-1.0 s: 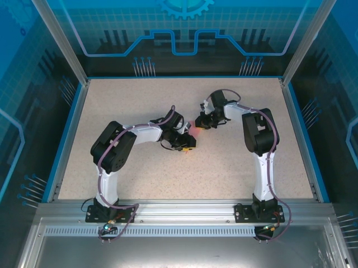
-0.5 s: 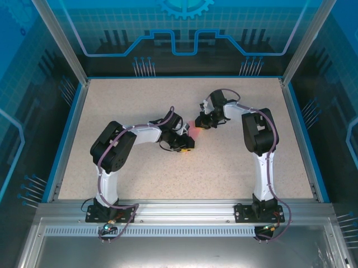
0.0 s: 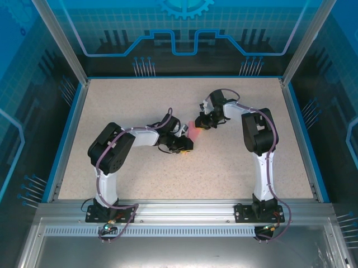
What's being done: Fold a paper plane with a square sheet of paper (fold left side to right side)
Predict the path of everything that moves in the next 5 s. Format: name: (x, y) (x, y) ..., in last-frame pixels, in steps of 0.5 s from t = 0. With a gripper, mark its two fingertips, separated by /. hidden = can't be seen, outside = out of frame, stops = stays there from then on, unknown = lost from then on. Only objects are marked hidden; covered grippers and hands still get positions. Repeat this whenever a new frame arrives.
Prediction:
pink paper plane: (193, 135) (194, 134) (194, 133) (195, 132) (188, 131) (186, 132) (188, 136) (191, 141) (191, 140) (201, 119) (204, 116)
robot's left gripper: (189, 151)/(193, 150) (186, 155)/(190, 154) (182, 157)/(187, 155) (173, 135)/(179, 133) (171, 134)/(178, 132) (163, 126)/(172, 124) (161, 128)/(171, 126) (156, 128)/(169, 125) (153, 130)/(167, 127) stops
robot's right gripper: (195, 128)/(196, 128) (195, 129)/(195, 129) (195, 123)/(199, 124) (192, 127)/(203, 128) (196, 135)/(196, 135) (193, 138)/(193, 138) (203, 140)/(208, 141) (190, 150)/(201, 149) (193, 147)/(194, 147) (204, 120)/(204, 120) (206, 124)/(208, 124)

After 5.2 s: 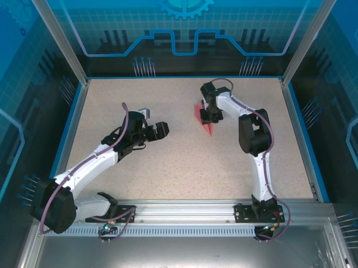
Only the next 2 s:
robot's left gripper: (149, 131)/(166, 127) (133, 120)/(149, 113) (108, 127)/(128, 122) (113, 127)/(132, 125) (118, 126)/(136, 125)
robot's right gripper: (205, 124)/(209, 123) (220, 118)/(239, 116) (238, 128)/(257, 130) (233, 127)/(252, 125) (232, 125)/(251, 123)

